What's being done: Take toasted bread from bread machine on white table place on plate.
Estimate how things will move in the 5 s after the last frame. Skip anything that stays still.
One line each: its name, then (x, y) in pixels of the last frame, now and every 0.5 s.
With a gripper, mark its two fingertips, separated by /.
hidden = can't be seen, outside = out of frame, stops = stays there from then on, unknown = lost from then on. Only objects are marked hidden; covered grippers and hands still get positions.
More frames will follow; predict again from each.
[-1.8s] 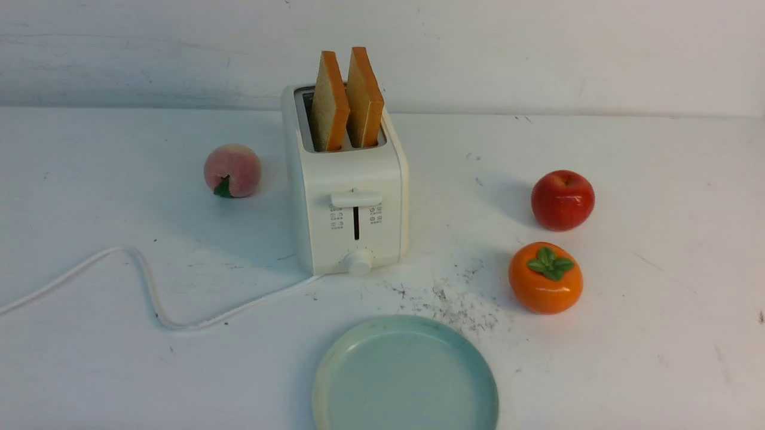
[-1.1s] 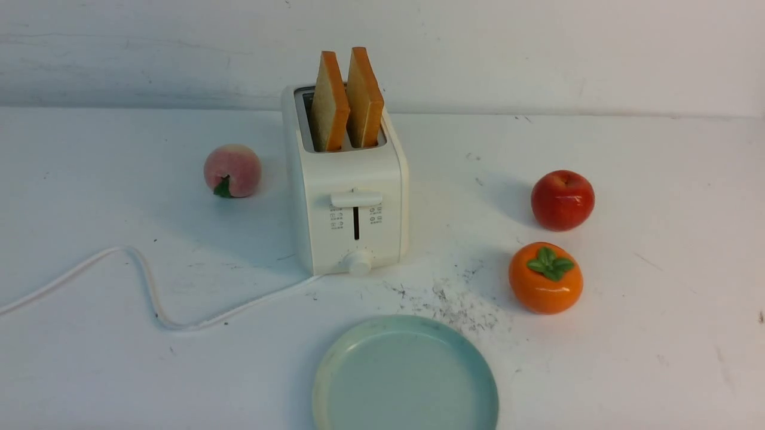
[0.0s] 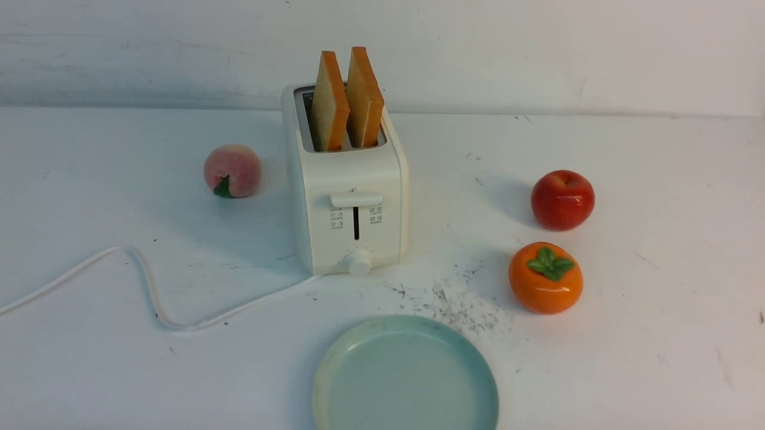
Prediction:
toasted bread slice: (365, 102) (365, 102) (365, 102) (365, 102) (365, 102) (365, 102) (365, 102) (365, 102) (365, 102) (365, 99) (395, 45)
robot's right gripper: outside outside outside outside (630, 351)/(631, 351) (444, 217)/(444, 216) (372, 93)/(388, 92) (362, 102)/(392, 99) (362, 106)/(392, 103) (376, 102)/(383, 102) outside

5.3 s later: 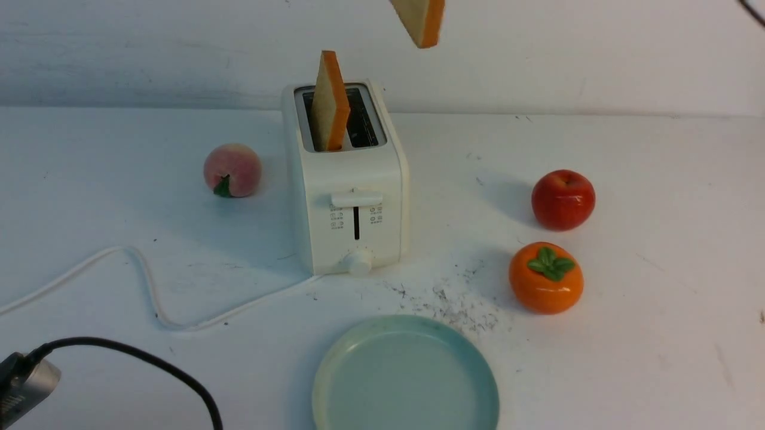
toasted bread slice: (417, 5) (560, 128) (490, 382) (409, 388) (394, 393) (393, 392) (392, 391) (390, 395) (386, 400) stops
pale green plate: (405, 394) (405, 394) (405, 394) (405, 394) (400, 396) (392, 399) (383, 402) stops
robot's left gripper: outside outside outside outside outside outside outside outside (169, 370)/(180, 361) (199, 219)/(199, 219) (335, 160)/(335, 160)
robot's right gripper: outside (667, 36)/(677, 32) (521, 340)/(527, 337) (433, 339)/(438, 335) (415, 375)/(419, 373) (436, 365)/(441, 361) (427, 363)/(452, 346) (428, 346)/(457, 324) (480, 274)/(495, 262) (592, 279)/(592, 279) outside

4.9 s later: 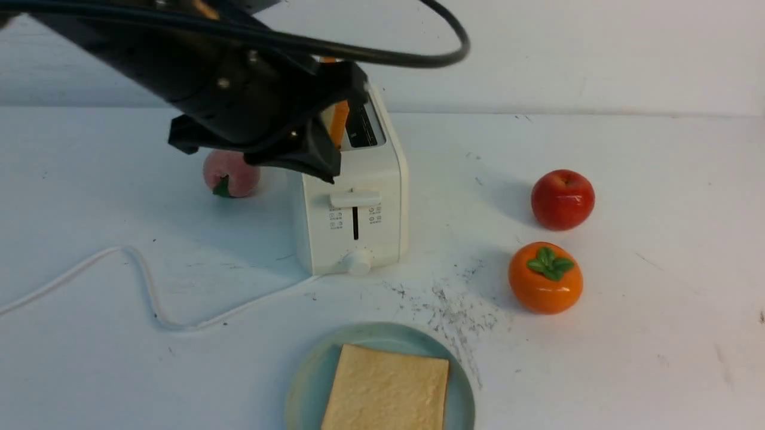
toasted bread slice: (330, 105) (330, 105) (330, 105) (330, 104) (330, 97) (336, 111) (367, 205) (398, 299) (418, 362) (421, 373) (422, 372)
robot's left gripper: (331, 163)/(331, 163) (377, 122)/(377, 122) (328, 106)/(355, 104) (330, 109)/(364, 108) (328, 102)/(350, 102) (332, 26)/(341, 25) outside (333, 346)/(343, 345) (381, 348)/(390, 347) (389, 364)/(397, 363) (384, 358)/(392, 357)

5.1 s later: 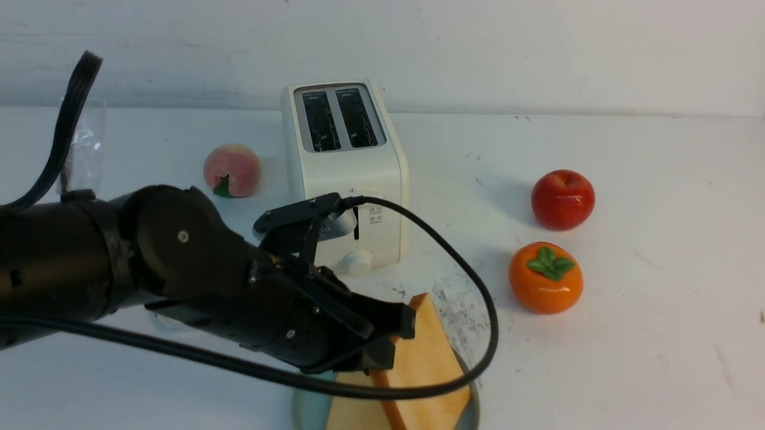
toasted bread slice: (422, 371) (416, 373) (410, 375) (403, 380) (397, 384) (392, 387) stops
robot's left gripper: (381, 358)/(389, 357) (368, 357)/(382, 358) (343, 360)/(378, 364) (324, 355)/(358, 363) (324, 387)/(341, 390) (329, 400)/(329, 400) (329, 398)/(329, 398) (332, 391)/(332, 391) (342, 365)/(342, 365) (349, 306)/(349, 306) (172, 233)/(172, 233)

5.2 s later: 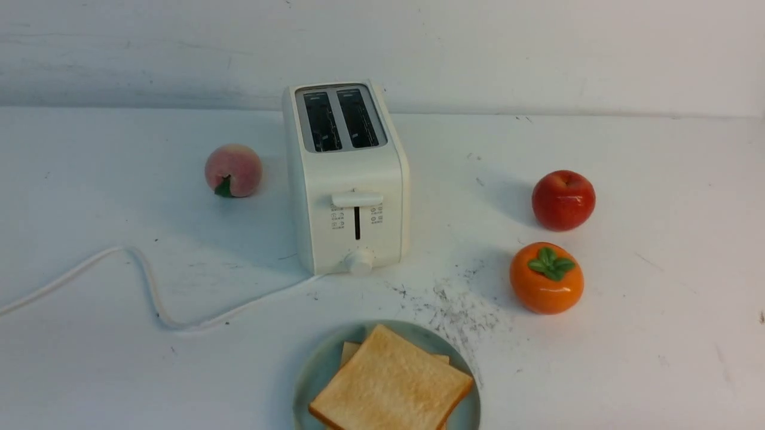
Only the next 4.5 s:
robot's left gripper: outside (121, 362)/(121, 362) outside (143, 420)/(144, 420) outside outside outside stops

